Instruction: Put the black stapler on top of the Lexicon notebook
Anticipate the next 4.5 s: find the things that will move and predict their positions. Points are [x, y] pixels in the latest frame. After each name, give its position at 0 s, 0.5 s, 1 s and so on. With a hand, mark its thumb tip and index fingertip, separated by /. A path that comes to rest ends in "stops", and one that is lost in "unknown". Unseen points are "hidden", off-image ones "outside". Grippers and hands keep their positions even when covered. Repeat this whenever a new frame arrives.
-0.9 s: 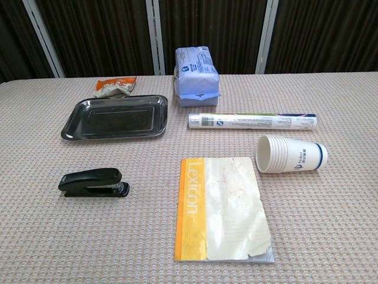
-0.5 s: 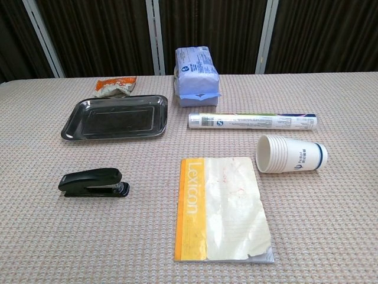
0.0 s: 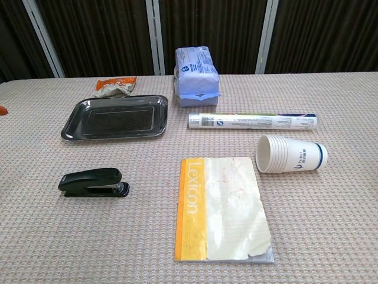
black stapler: [94, 182] [94, 182] [94, 182] [91, 183] [121, 175] [187, 175] [229, 171] [225, 181] stops
robot hand: [0, 180]/[8, 112] [34, 197]/[62, 143] [69, 200]/[88, 161] [83, 195]/[90, 173] [115, 184]/[115, 166] [181, 185]/[180, 165] [222, 180]/[221, 162] [222, 187]/[243, 136] [177, 163]/[204, 89] outside

